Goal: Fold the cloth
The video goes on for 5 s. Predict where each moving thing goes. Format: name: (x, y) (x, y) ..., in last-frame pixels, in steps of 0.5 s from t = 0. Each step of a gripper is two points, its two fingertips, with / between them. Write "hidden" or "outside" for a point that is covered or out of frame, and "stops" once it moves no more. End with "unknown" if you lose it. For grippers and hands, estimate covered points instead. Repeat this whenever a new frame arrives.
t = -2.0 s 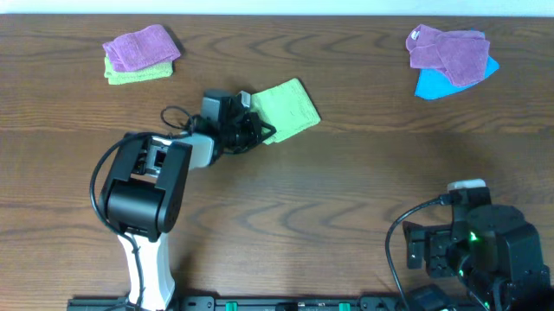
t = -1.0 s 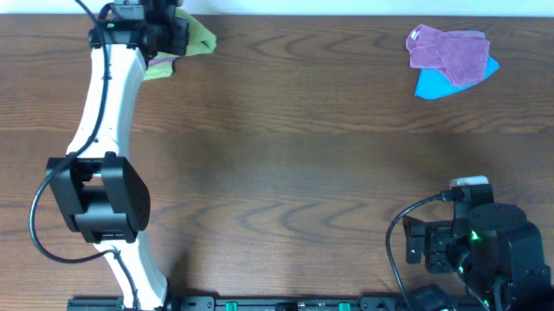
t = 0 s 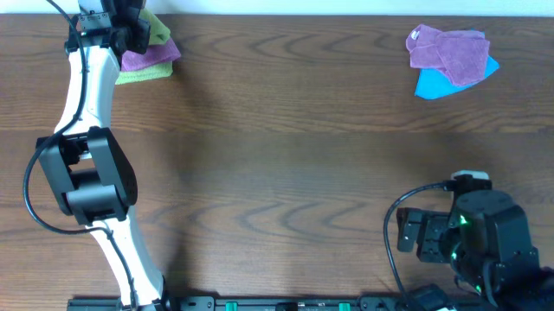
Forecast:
folded green cloth: (136, 32) (130, 40) (128, 42) stops
robot's left gripper: (136, 25)/(137, 26) (111, 36)/(148, 49) (108, 49)/(147, 57) (68, 42)/(111, 48) (77, 51)/(120, 53) (71, 49)/(124, 42) (67, 173)/(134, 166) (78, 253)/(139, 243) (79, 253)/(140, 243) (75, 239)/(136, 228) (81, 204)/(143, 200)
robot's right gripper: (398, 211)/(452, 216) (396, 209)/(450, 213) (396, 207)/(450, 212) (396, 207)/(450, 212) (395, 204)/(450, 209) (403, 199)/(460, 201) (444, 261)/(508, 253) outside/(518, 302) stops

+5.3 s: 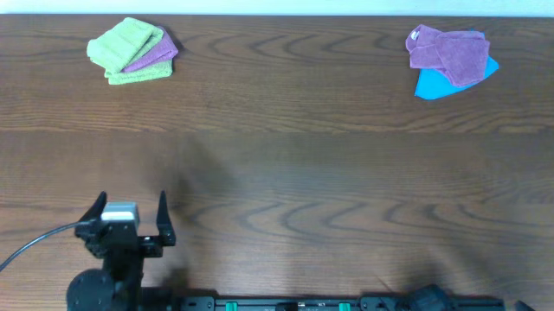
robot's left gripper: (109, 191)/(163, 191) (131, 187)/(179, 191) (135, 191)/(181, 193) (127, 192)/(172, 188) stops
robot's right gripper: outside/(515, 303) outside/(515, 303) outside/(515, 303) outside/(515, 303) outside/(515, 303) outside/(515, 303) (459, 300)/(531, 287) (411, 228)/(471, 203) (380, 230)/(423, 200) (371, 222)/(410, 193) (370, 225)/(406, 197)

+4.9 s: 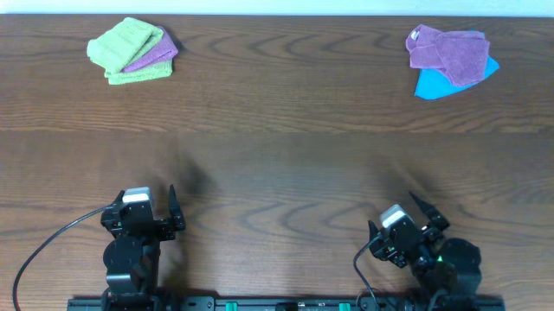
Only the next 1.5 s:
robot's right gripper: (371, 223)/(408, 196) (370, 224)/(407, 199) (378, 217)/(422, 208) (378, 216)/(423, 208)

